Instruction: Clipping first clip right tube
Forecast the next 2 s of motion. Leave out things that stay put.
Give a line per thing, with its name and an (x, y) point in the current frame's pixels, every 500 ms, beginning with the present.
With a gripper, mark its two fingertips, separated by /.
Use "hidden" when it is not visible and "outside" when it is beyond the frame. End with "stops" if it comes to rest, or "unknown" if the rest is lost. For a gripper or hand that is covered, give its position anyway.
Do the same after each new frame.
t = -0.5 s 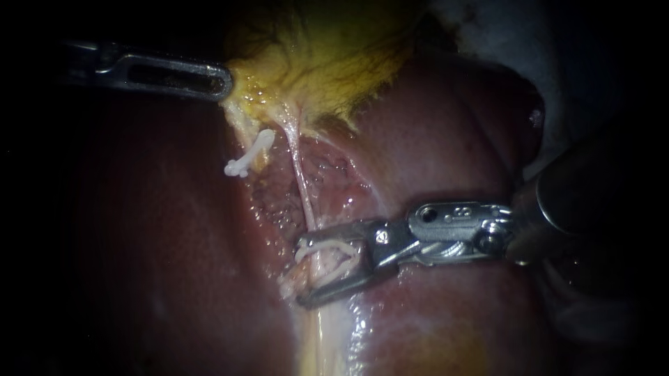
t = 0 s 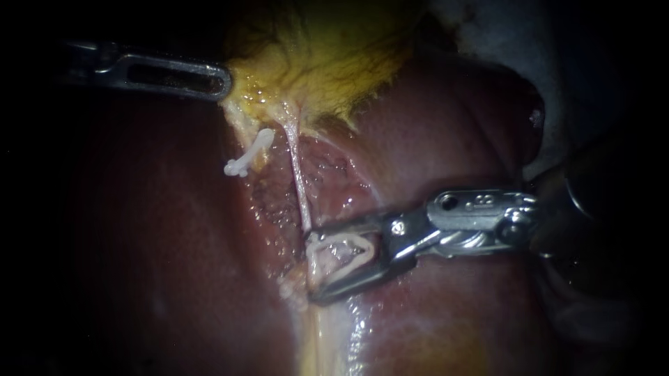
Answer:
white surgical clip: (338, 259) (350, 239) (318, 243) (307, 262) (301, 273)
right gripper: (311, 234)/(311, 299) (324, 218)/(327, 277) (289, 227)/(299, 282) (277, 252)/(287, 295) (270, 267)/(280, 303)

